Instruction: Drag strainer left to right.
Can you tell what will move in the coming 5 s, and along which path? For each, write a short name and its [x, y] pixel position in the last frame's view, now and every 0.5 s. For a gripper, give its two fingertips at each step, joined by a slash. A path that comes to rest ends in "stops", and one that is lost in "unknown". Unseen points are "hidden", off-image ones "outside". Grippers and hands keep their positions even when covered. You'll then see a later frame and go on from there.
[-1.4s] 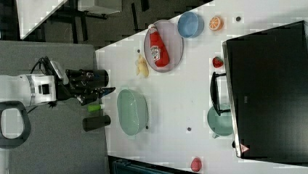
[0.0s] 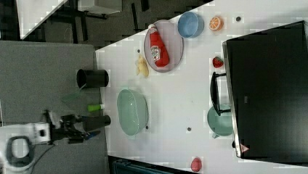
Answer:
green oval strainer: [132, 112] [132, 112] [132, 112] [133, 112] [133, 112] [138, 112] [147, 110] [157, 107] [168, 105] [177, 105] [179, 105]
black robot gripper: [101, 132]/[94, 118] [111, 125]/[105, 110] [120, 122]/[115, 105] [128, 121]/[124, 104] [136, 121]/[133, 104] [144, 122]/[142, 104] [154, 121]/[152, 102] [165, 118]/[164, 98] [177, 116]/[176, 95] [186, 115]/[185, 92] [171, 119]/[168, 96]

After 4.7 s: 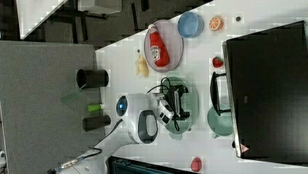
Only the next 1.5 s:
black robot gripper: [189, 114]/[188, 91] [157, 123]/[152, 99] [124, 131]/[116, 107] [91, 139]/[81, 115]

